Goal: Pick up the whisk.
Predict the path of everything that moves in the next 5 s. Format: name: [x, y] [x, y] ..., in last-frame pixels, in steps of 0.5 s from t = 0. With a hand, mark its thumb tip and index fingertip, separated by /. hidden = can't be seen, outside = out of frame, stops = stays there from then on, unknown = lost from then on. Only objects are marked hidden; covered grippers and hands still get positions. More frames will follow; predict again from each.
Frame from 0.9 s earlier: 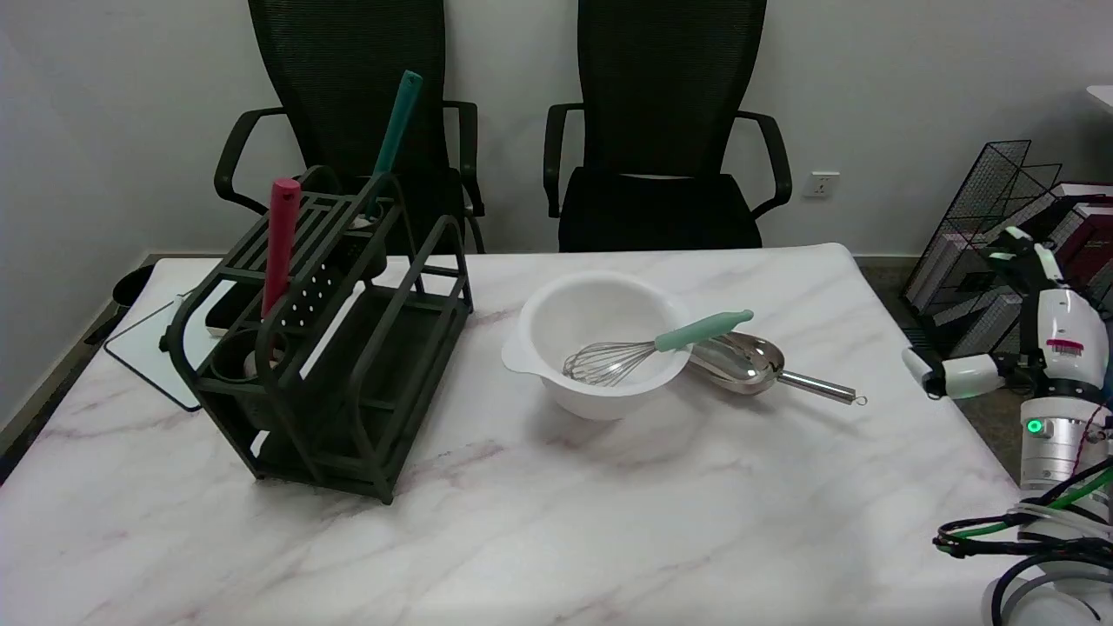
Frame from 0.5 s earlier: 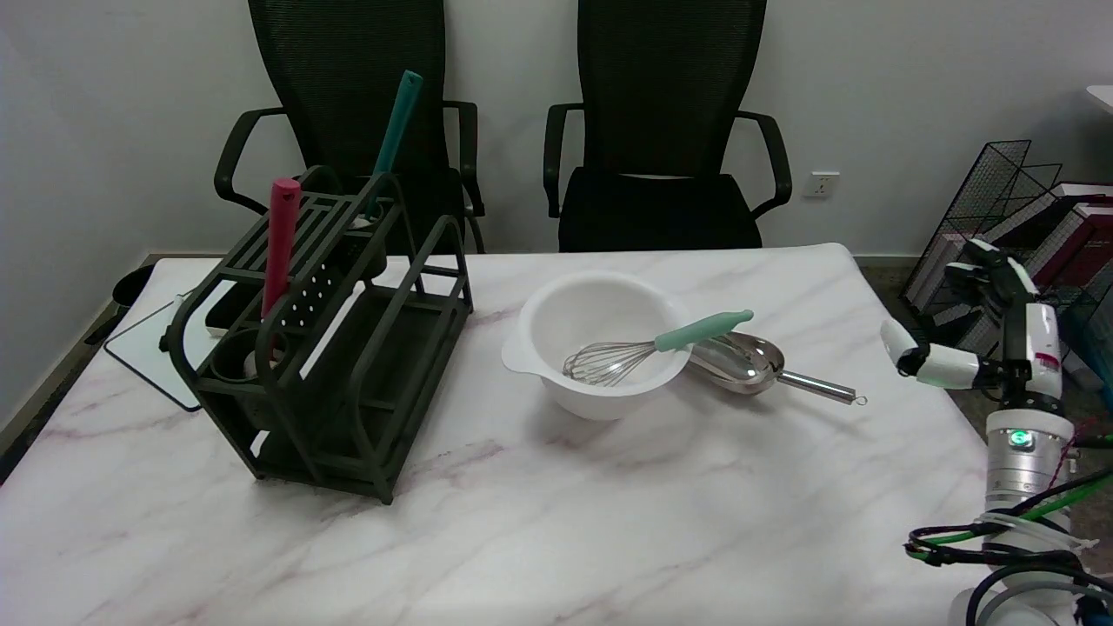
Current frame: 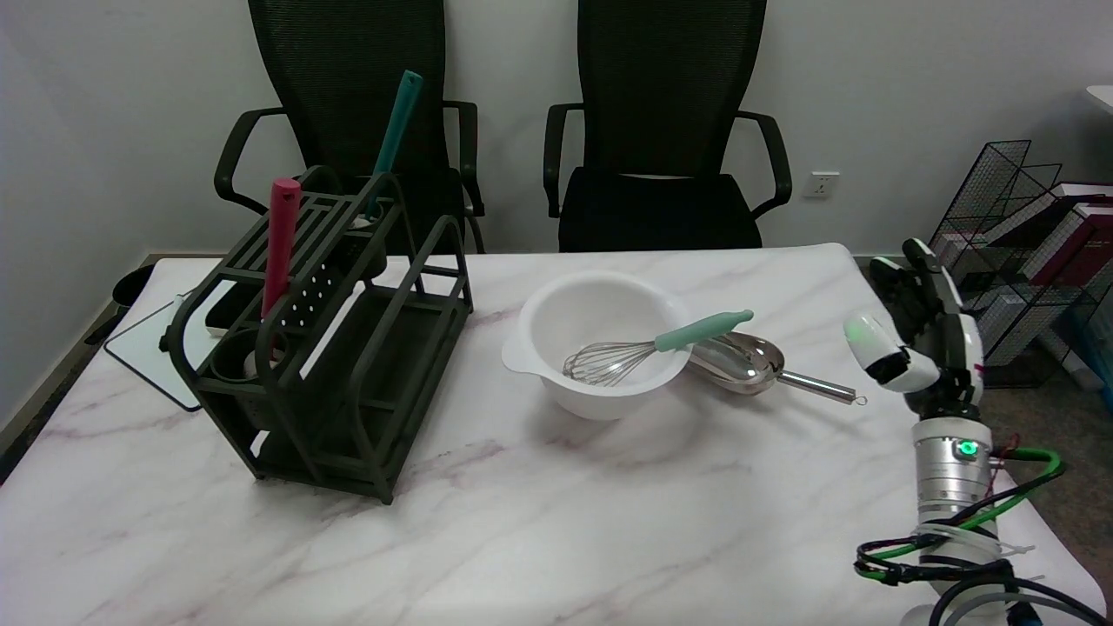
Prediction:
wire whisk with mint green handle: [657, 346] [657, 346] [657, 346] [657, 346] [657, 346] [657, 346] [652, 342] [643, 336] [637, 329] stops
five-fingered robot hand: [850, 322]/[906, 245] [812, 309]/[838, 256] [770, 311]/[787, 263] [732, 304]/[748, 263] [722, 297]/[743, 263] [709, 284]/[733, 255] [695, 270]/[718, 244] [682, 254]/[701, 228] [666, 240]/[670, 216] [663, 238]/[653, 239] [659, 236]/[636, 262]

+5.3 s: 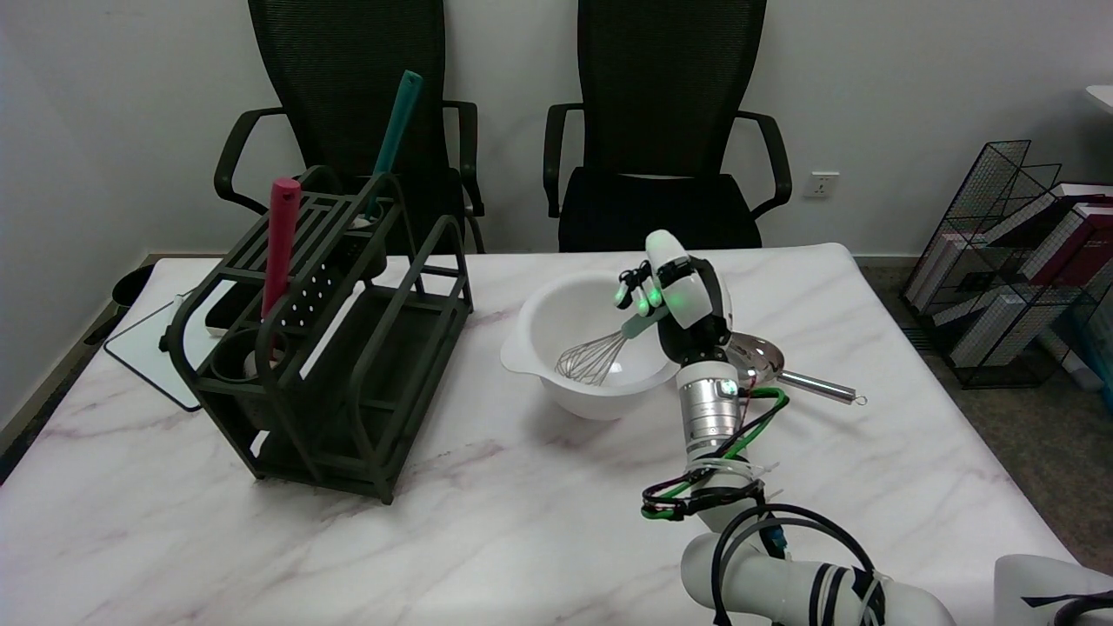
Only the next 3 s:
wire whisk with mint green handle: [628, 329] [625, 326] [623, 324] [623, 316] [641, 296] [689, 276] [736, 255]
five-fingered robot hand: [657, 235]/[626, 277] [649, 232]/[627, 273] [642, 227]/[628, 269] [641, 213]/[628, 257] [673, 187]/[657, 233] [752, 162]/[730, 208] [831, 137]/[802, 182]

